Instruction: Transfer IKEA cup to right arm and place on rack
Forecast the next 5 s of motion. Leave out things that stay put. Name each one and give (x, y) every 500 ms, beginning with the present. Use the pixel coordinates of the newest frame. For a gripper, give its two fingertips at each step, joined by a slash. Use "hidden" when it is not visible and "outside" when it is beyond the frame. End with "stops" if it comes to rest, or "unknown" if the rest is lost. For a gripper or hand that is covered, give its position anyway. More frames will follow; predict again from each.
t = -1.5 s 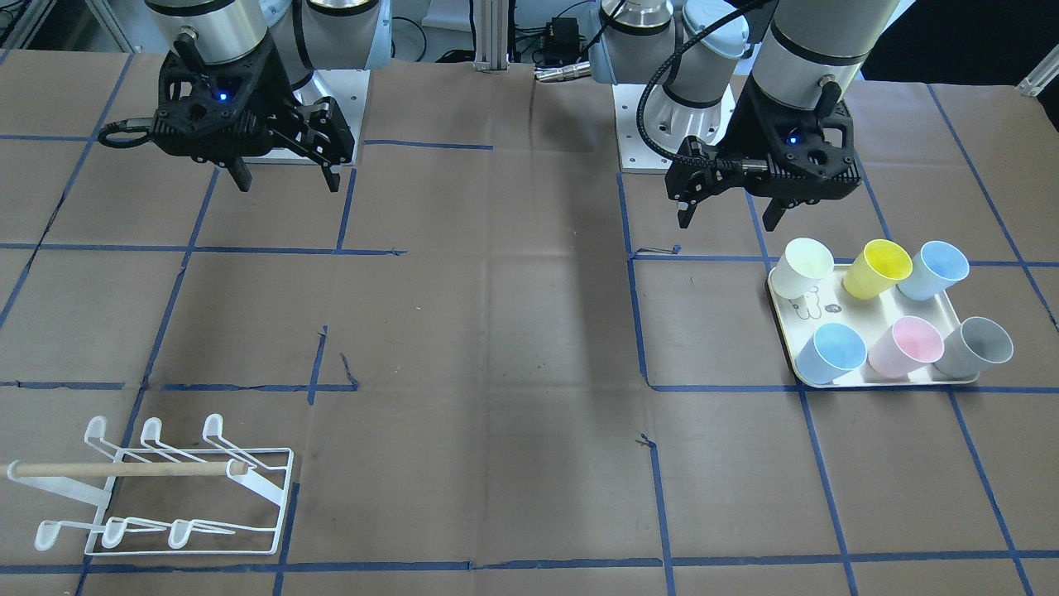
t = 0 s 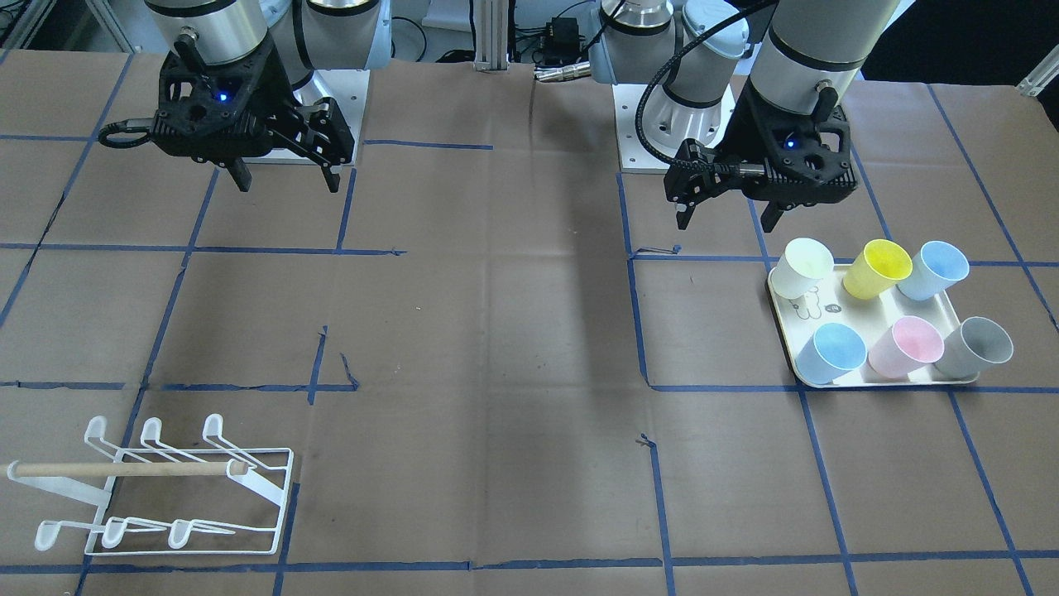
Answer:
light blue cup: (829, 353) (829, 353) (829, 353) (829, 353) (829, 353) (829, 353) (829, 353) (831, 353) (849, 352) (867, 351) (875, 358)
robot's left gripper: (761, 228)/(684, 225) (776, 228)/(700, 226) (865, 240)/(792, 236) (899, 259)/(830, 254) (877, 305)/(813, 302) (850, 330)/(791, 328) (839, 338)/(782, 335) (839, 340)/(784, 337) (823, 344)/(802, 343) (846, 342)/(845, 341) (899, 318)/(898, 318)
robot's right gripper: (332, 185)/(252, 185) (332, 185)/(252, 185) (333, 186)/(252, 185) (332, 185)/(252, 185) (332, 185)/(252, 185) (332, 186)/(252, 185) (332, 186)/(252, 185) (332, 186)/(252, 185) (332, 186)/(252, 185) (334, 188)/(253, 188) (349, 231)/(268, 237)

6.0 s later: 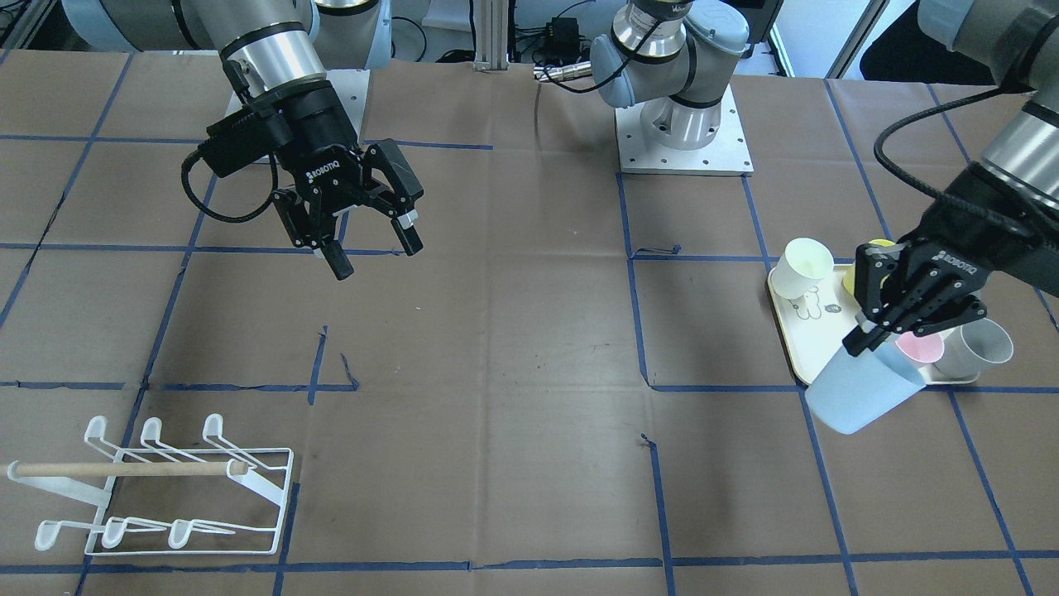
light blue cup: (864, 387) (689, 359) (597, 323) (545, 302) (520, 288) (498, 277) stops
robot's left gripper: (801, 350)/(800, 349) (684, 313)/(683, 311) (592, 285)/(591, 284) (533, 249)/(532, 248) (510, 244)/(510, 243) (501, 237)/(500, 236) stops
robot's right gripper: (418, 245)/(364, 269) (429, 223)/(407, 245) (417, 208)/(423, 224) (420, 208)/(428, 223) (449, 234)/(454, 241) (464, 259)/(469, 263) (472, 276)/(475, 277) (476, 276)/(478, 278) (480, 283)/(480, 283) stops

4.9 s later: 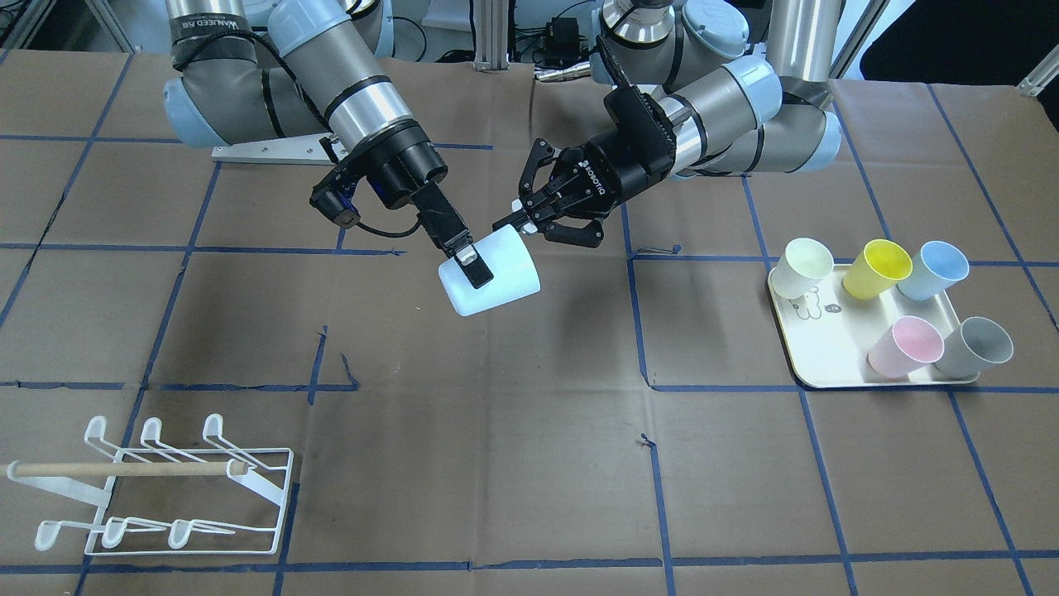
light blue cup: (490, 273) (491, 276) (490, 276) (485, 282) (443, 302) (352, 343) (269, 408) (187, 476) (125, 531) (126, 545) (139, 549)
robot's left gripper: (496, 235)/(495, 234) (498, 236)/(497, 234) (526, 269)/(500, 233) (569, 292)/(515, 228) (648, 321)/(586, 263) (761, 376)/(687, 341) (784, 365)/(704, 356) (769, 264)/(692, 266) (775, 220)/(700, 225) (831, 212)/(758, 212) (879, 205)/(817, 203)
robot's right gripper: (485, 284)/(482, 284) (490, 286)/(487, 286) (489, 286)/(487, 286) (488, 288)/(486, 288) (457, 309)/(459, 309) (357, 348)/(358, 352) (273, 389)/(246, 400) (198, 478)/(144, 484) (145, 544)/(78, 545) (145, 569)/(77, 570) (167, 553)/(103, 554)

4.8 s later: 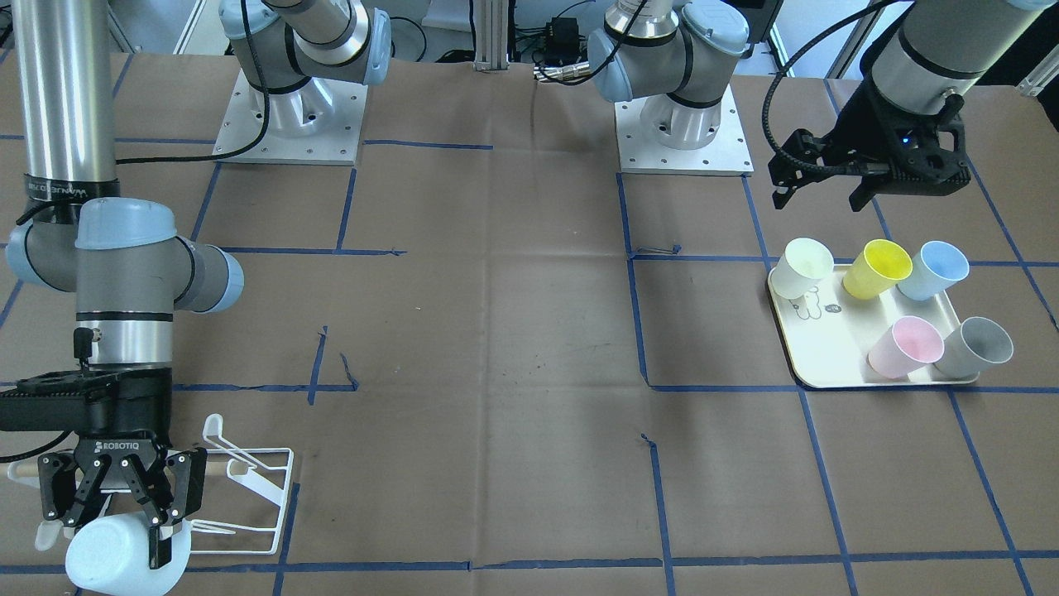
light blue cup: (127, 553) (154, 545) (182, 537) (200, 532) stops
white cup: (801, 268) (801, 268) (801, 268) (804, 269) (813, 272) (822, 275) (870, 296) (923, 326) (848, 354) (770, 379) (663, 343)
robot's left gripper: (866, 202)/(800, 200) (869, 222)/(812, 221) (835, 245)/(782, 246) (805, 258)/(757, 259) (809, 256)/(773, 258) (805, 270)/(804, 270) (866, 282)/(864, 281) (903, 331)/(901, 330) (830, 367)/(828, 366) (751, 343)/(750, 341) (644, 312)/(643, 310)
robot's right gripper: (157, 561)/(92, 561) (179, 547)/(116, 547) (195, 538)/(125, 539) (201, 533)/(116, 535) (186, 524)/(95, 527) (231, 456)/(135, 468) (304, 351)/(226, 373) (368, 260)/(320, 292) (390, 231)/(374, 268) (377, 240)/(386, 267) (371, 252)/(393, 270)

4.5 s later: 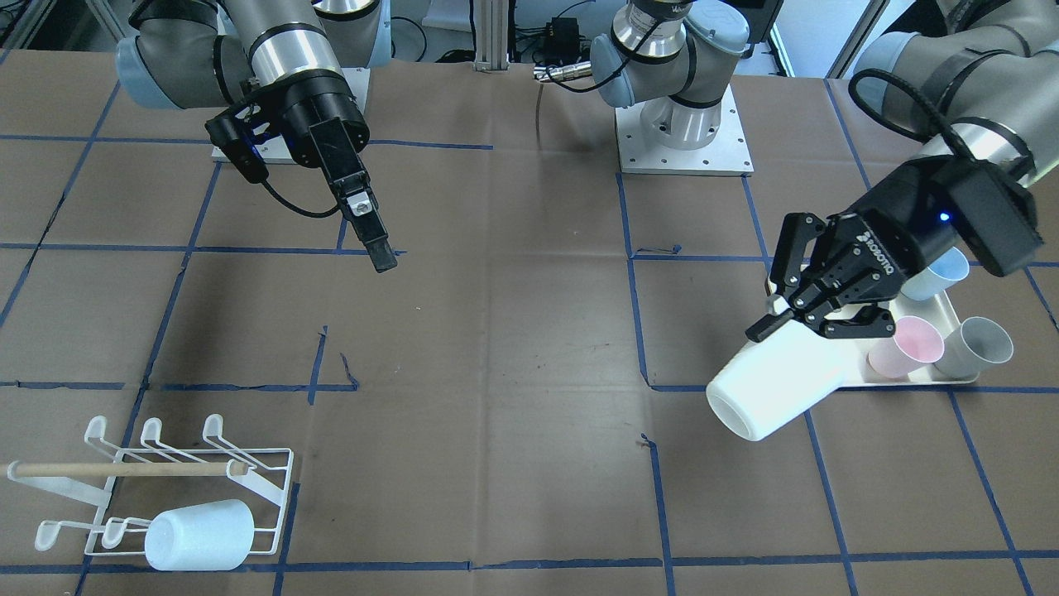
white cup: (774, 381) (667, 344) (591, 318) (544, 305) (527, 300) stops
robot's left gripper: (755, 344)/(753, 342) (648, 313)/(647, 311) (571, 284)/(570, 282) (525, 273)/(524, 271) (515, 269)/(514, 267) (514, 268)/(513, 266) (514, 268)/(513, 265) (514, 267)/(513, 265) (515, 267)/(513, 265) (516, 269)/(513, 265) (536, 290)/(513, 254)
robot's right gripper: (378, 240)/(386, 267) (371, 252)/(393, 270) (376, 256)/(401, 271) (420, 268)/(441, 272) (450, 274)/(465, 270) (479, 292)/(488, 284) (496, 306)/(494, 301) (507, 311)/(503, 305) (514, 311)/(509, 305) stops

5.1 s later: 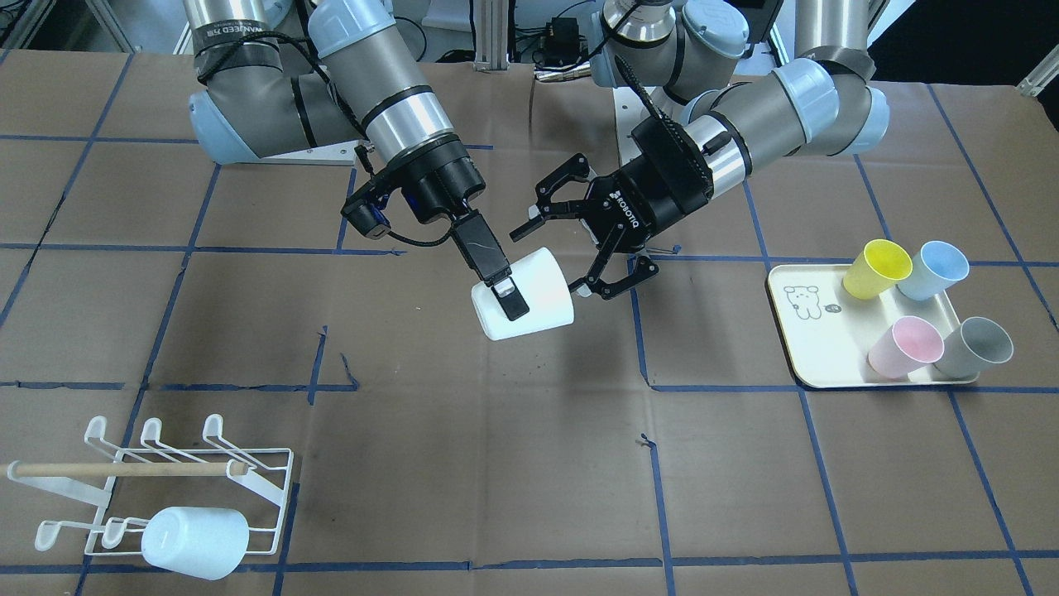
white cup: (523, 296) (485, 323) (447, 349) (331, 392) (183, 435) (58, 461) (33, 486) (17, 509) (1, 533) (33, 538) (69, 542)
robot's left gripper: (542, 294)/(515, 251) (646, 321)/(592, 251) (729, 334)/(664, 269) (771, 372)/(700, 334) (766, 342)/(692, 335) (788, 252)/(713, 255) (784, 219)/(708, 221) (768, 210)/(695, 211) (762, 218)/(687, 220) (763, 224)/(688, 226) (770, 242)/(693, 244)
robot's right gripper: (519, 313)/(514, 308) (520, 317)/(516, 313) (467, 355)/(465, 351) (335, 411)/(326, 409) (195, 447)/(174, 444) (65, 473)/(15, 470) outside outside outside (16, 564)/outside (40, 552)/outside

